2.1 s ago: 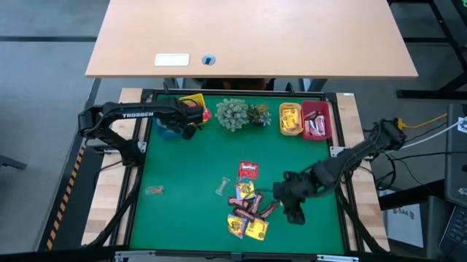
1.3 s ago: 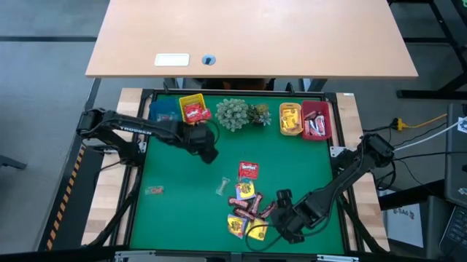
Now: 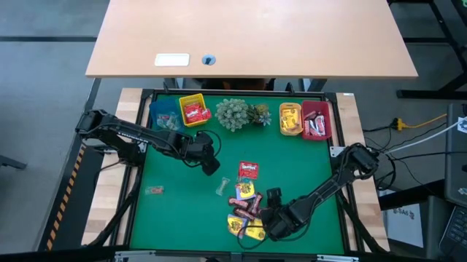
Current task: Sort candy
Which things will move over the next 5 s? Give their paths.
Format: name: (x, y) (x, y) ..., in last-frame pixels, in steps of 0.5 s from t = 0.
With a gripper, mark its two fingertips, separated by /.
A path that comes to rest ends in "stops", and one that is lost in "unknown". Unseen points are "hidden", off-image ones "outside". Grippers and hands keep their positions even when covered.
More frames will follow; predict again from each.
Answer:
brown candy bar: (267, 210) hidden hidden (303, 143) (308, 130) (312, 116) stops
robot's left gripper: (208, 154)/(212, 158) (208, 154)/(212, 158) (208, 154)/(212, 158) (208, 154)/(212, 158) (208, 154)/(212, 158) (209, 154)/(212, 158) (207, 161)/(211, 166) (184, 187)/(187, 192) (163, 197)/(164, 203) (154, 193)/(155, 199) (157, 186)/(158, 192)
robot's right gripper: (270, 215)/(268, 204) (272, 215)/(271, 210) (286, 201)/(285, 195) (302, 161)/(304, 156) (314, 125)/(317, 122) (319, 110)/(323, 109) (318, 114)/(323, 113) (314, 116)/(325, 113) (314, 116)/(325, 113) (314, 117)/(326, 114) (311, 120)/(322, 117)

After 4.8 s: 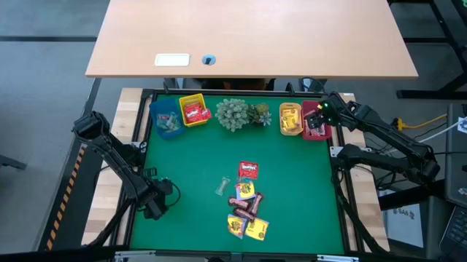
robot's left gripper: (155, 191)/(155, 197) (158, 185)/(159, 191) (159, 188)/(160, 191) (167, 195)/(168, 195) (197, 185)/(198, 185) (198, 142)/(198, 142) (182, 119)/(182, 119) (170, 113)/(174, 114) (176, 124)/(182, 126) (202, 144)/(206, 147) (224, 178)/(226, 182)
robot's right gripper: (313, 117)/(325, 114) (308, 122)/(319, 119) (306, 124)/(316, 121) (306, 124)/(316, 121) (302, 130)/(310, 128) (301, 131)/(310, 128) (299, 132)/(308, 131) (288, 135)/(294, 133) (267, 154)/(268, 147) (252, 177)/(253, 168) (251, 177)/(253, 168)

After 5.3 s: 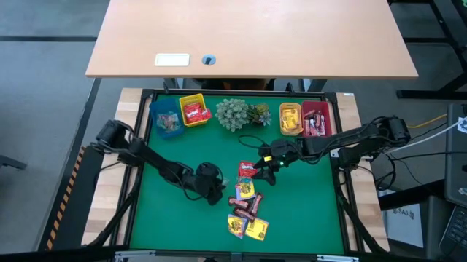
clear-wrapped green candy: (223, 186) (223, 186) (225, 186) (231, 179) (228, 151) (202, 119) hidden hidden (169, 122) stops
robot's left gripper: (222, 183)/(225, 187) (222, 183)/(225, 188) (224, 185)/(225, 187) (232, 181)/(233, 182) (234, 151)/(235, 151) (197, 117)/(198, 117) (173, 116)/(173, 116) (169, 117)/(175, 118) (184, 133)/(190, 135) (198, 144)/(202, 148) (203, 151)/(208, 154)
robot's right gripper: (252, 177)/(253, 168) (252, 177)/(254, 168) (252, 178)/(254, 168) (256, 182)/(256, 174) (262, 184)/(260, 176) (268, 199)/(266, 188) (268, 200)/(267, 189) (268, 200)/(266, 189) (262, 196)/(263, 185) (254, 187)/(257, 175) (250, 187)/(254, 175)

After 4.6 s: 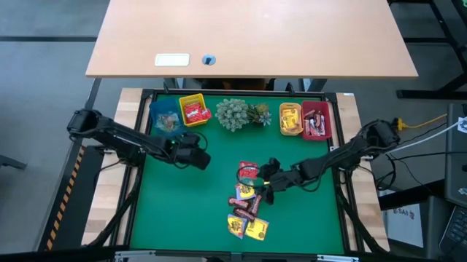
robot's left gripper: (199, 147)/(204, 150) (203, 151)/(208, 154) (205, 151)/(209, 154) (211, 154)/(215, 159) (218, 166)/(220, 172) (232, 175)/(232, 182) (234, 175)/(235, 182) (236, 180)/(236, 187) stops
robot's right gripper: (253, 188)/(256, 176) (249, 186)/(253, 175) (247, 182)/(251, 172) (248, 180)/(249, 179) (248, 180)/(248, 180) (248, 183)/(248, 183) (245, 187)/(245, 187) (242, 187)/(242, 187) (242, 187)/(242, 187) (242, 188)/(242, 186) (243, 190)/(245, 181)

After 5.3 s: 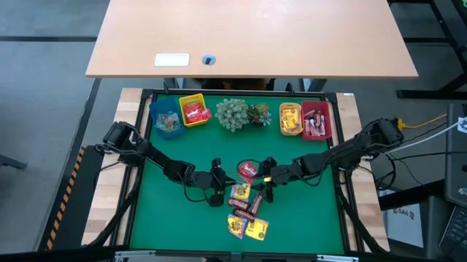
clear-wrapped blue candy: (240, 182) (240, 170) (226, 145) (201, 127) (187, 125) (172, 123) (163, 122) hidden hidden hidden hidden
robot's left gripper: (236, 182)/(236, 184) (238, 173)/(239, 174) (227, 144)/(227, 145) (191, 121)/(192, 122) (167, 127)/(168, 128) (161, 126)/(162, 126) (161, 125)/(166, 125) (178, 128)/(184, 129) (184, 127)/(189, 129) stops
robot's right gripper: (250, 187)/(252, 178) (260, 194)/(262, 186) (262, 198)/(263, 190) (262, 198)/(263, 190) (262, 198)/(263, 190) (261, 197)/(263, 189) (260, 194)/(261, 186) (254, 175)/(259, 168) (248, 172)/(254, 166) (248, 173)/(254, 167) (250, 172)/(252, 170)

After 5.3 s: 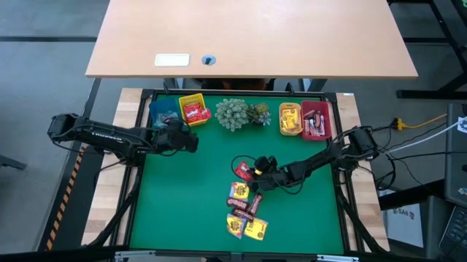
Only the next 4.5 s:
red Skittles packet: (245, 172) (241, 173) (237, 174) (234, 172) (231, 169) (230, 168) (231, 167) (231, 166) (231, 162) (232, 158)
robot's left gripper: (191, 132)/(196, 134) (204, 145)/(208, 149) (217, 161)/(220, 166) (223, 168)/(226, 172) (225, 168)/(227, 172) (225, 167)/(227, 170) (226, 167)/(226, 167) (226, 166)/(226, 166) (226, 166)/(226, 166) (228, 145)/(228, 145)
robot's right gripper: (249, 172)/(249, 172) (248, 172)/(248, 171) (240, 171)/(241, 171) (238, 171)/(239, 171) (235, 166)/(235, 166) (234, 167)/(235, 166) (234, 167)/(235, 166) (233, 171)/(235, 167) (235, 170)/(239, 163) (248, 182)/(251, 175)

